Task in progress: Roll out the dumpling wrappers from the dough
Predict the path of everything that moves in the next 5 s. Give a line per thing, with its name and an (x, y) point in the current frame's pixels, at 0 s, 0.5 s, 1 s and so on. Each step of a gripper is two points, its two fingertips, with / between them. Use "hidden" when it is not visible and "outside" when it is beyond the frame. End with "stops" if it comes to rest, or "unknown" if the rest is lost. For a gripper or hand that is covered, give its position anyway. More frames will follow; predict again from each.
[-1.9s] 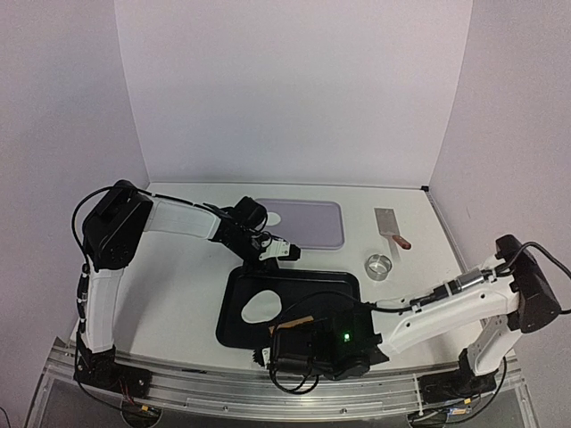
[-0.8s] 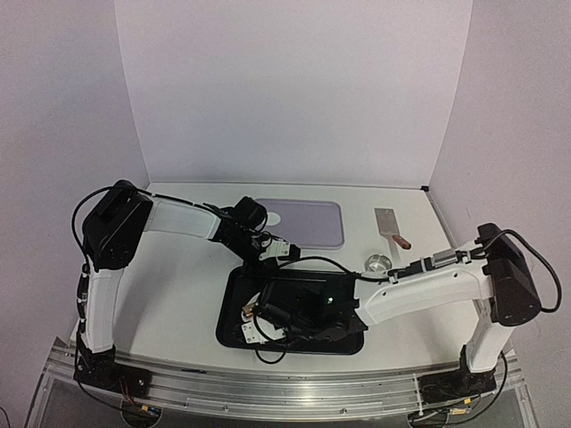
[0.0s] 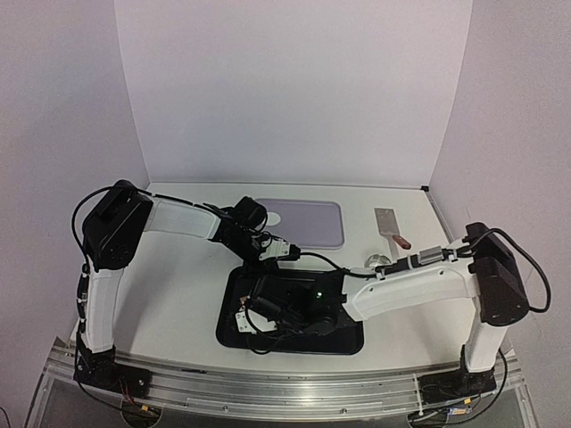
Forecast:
wooden double-ended roller: (266, 306) (270, 308) (278, 305) (278, 305) hidden hidden hidden hidden hidden (271, 331) (272, 336)
robot's right gripper: (276, 316)/(273, 305) (281, 319)/(278, 308) (279, 318)/(277, 307) (281, 316)/(278, 306) (278, 304)/(276, 293) (283, 302)/(281, 290) (266, 308)/(264, 296) (278, 342)/(275, 330) (274, 332)/(271, 321) (276, 340)/(274, 329) (280, 350)/(277, 338)

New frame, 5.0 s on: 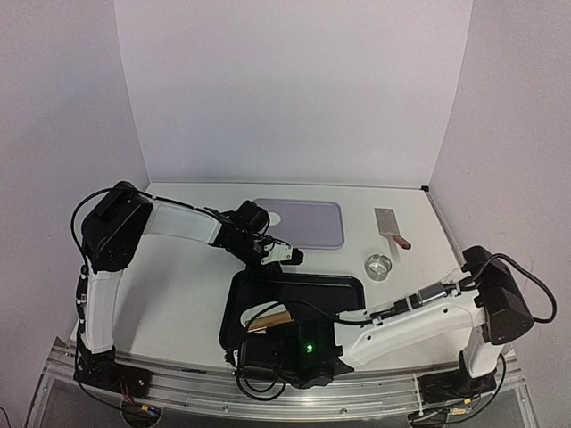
wooden double-ended roller: (272, 335) (274, 340) hidden hidden (406, 229) (459, 207) (443, 234) (439, 260) (438, 279) (434, 270) (432, 262)
robot's right gripper: (280, 349)/(277, 338) (284, 359)/(281, 348) (295, 370)/(293, 359) (337, 309)/(339, 297) (399, 229)/(408, 223) (455, 198)/(462, 204) (449, 221)/(451, 230) (447, 259)/(447, 268) (452, 283)/(450, 299) (456, 293)/(455, 315) (453, 222)/(469, 249)

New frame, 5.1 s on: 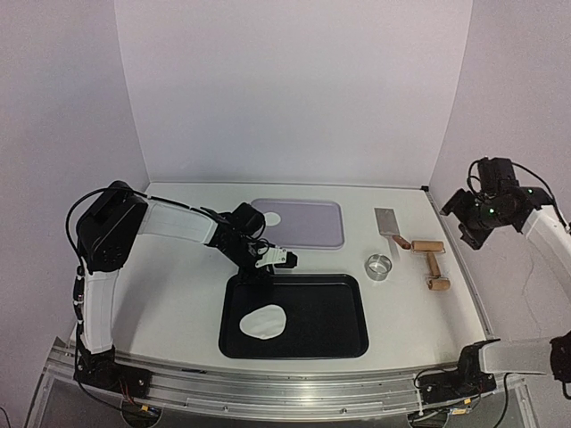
metal ring cutter: (378, 267) (378, 267) (378, 267) (378, 267) (377, 265) (356, 247) (337, 229) (299, 278) (265, 320) (260, 318) (259, 318)
robot's left gripper: (272, 275)/(271, 286) (271, 278)/(271, 282) (271, 278)/(271, 282) (272, 274)/(272, 282) (275, 267)/(274, 276) (270, 241)/(273, 254) (250, 212)/(258, 224) (213, 252)/(226, 255) (226, 304)/(238, 305) (234, 315)/(244, 316) (243, 313)/(244, 313)
robot's right gripper: (442, 212)/(461, 236) (387, 247)/(409, 251) (379, 260)/(395, 263) (385, 264)/(395, 267) (387, 267)/(390, 269) (384, 262)/(385, 262) (345, 226)/(346, 226) (275, 290)/(276, 290) (277, 315)/(278, 315) (271, 314)/(272, 314) (268, 315)/(269, 315)

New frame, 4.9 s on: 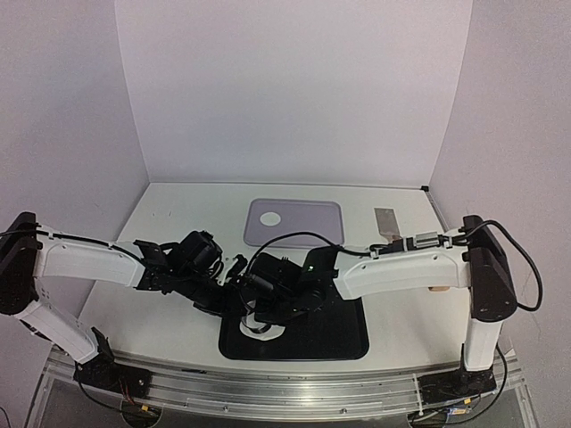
black baking tray: (294, 317) (294, 317) (294, 317) (294, 317) (294, 317) (295, 316) (298, 315) (300, 315) (298, 312) (289, 305) (293, 308)
flattened white dough: (263, 324) (263, 324) (263, 324) (263, 324) (264, 324) (265, 324) (268, 322) (272, 323) (269, 319) (261, 311) (264, 315)
metal ring cutter: (259, 317) (258, 318) (261, 318) (263, 322) (265, 322) (267, 321) (270, 320) (273, 320) (271, 317) (262, 310) (266, 314)
robot's left gripper: (242, 313)/(245, 313) (244, 313)/(245, 313) (249, 313)/(250, 313) (251, 316)/(252, 316) (252, 317)/(253, 318) (252, 319)/(253, 319) (257, 317)/(258, 317) (262, 317)/(263, 317) (258, 312)/(259, 312) (249, 305)/(250, 305) (254, 310)/(255, 310)
robot's right gripper: (269, 315)/(270, 315) (271, 316)/(272, 316) (276, 317)/(277, 318) (278, 321)/(279, 321) (279, 322)/(280, 323) (280, 322)/(281, 322) (284, 321)/(285, 321) (289, 321)/(290, 321) (285, 317)/(286, 317) (275, 311)/(276, 311) (280, 312)/(281, 312)

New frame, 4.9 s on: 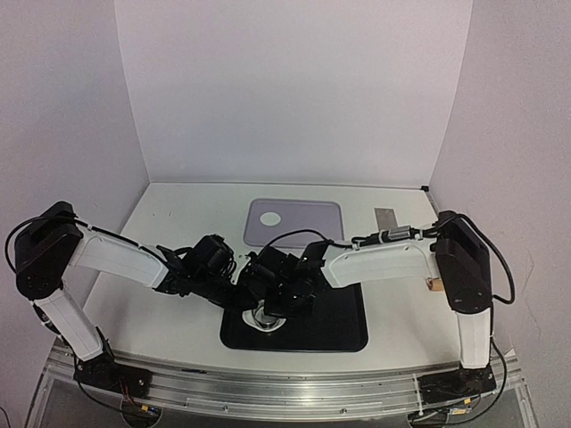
robot's left gripper: (254, 309)/(255, 309) (249, 316)/(250, 316) (254, 311)/(254, 311) (251, 313)/(252, 313) (254, 305)/(255, 305) (248, 312)/(249, 312) (252, 310)/(253, 310) (254, 308)/(254, 308) (251, 317)/(252, 317) stops

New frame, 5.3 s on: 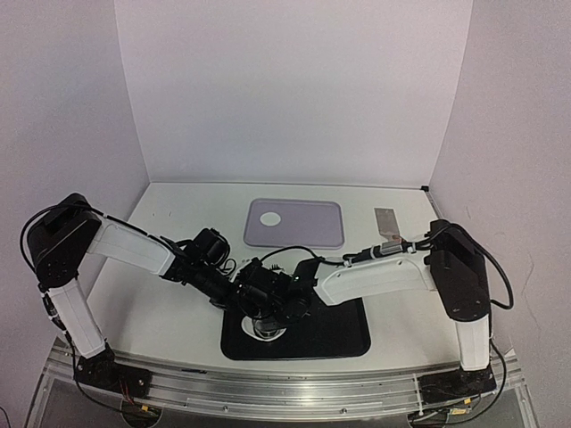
flattened white dough: (264, 325) (265, 324) (266, 322) (265, 322) (262, 322) (262, 321) (266, 316) stops
metal ring cutter: (266, 323) (267, 322) (268, 320) (266, 320) (264, 320) (264, 319) (267, 314) stops
robot's left gripper: (256, 316)/(256, 316) (255, 317)/(256, 317) (259, 313)/(259, 313) (260, 305)/(261, 305) (253, 311)/(254, 312) (256, 310)/(256, 310) (259, 306)/(260, 306) (261, 303)/(262, 303) (257, 306)/(257, 306) stops

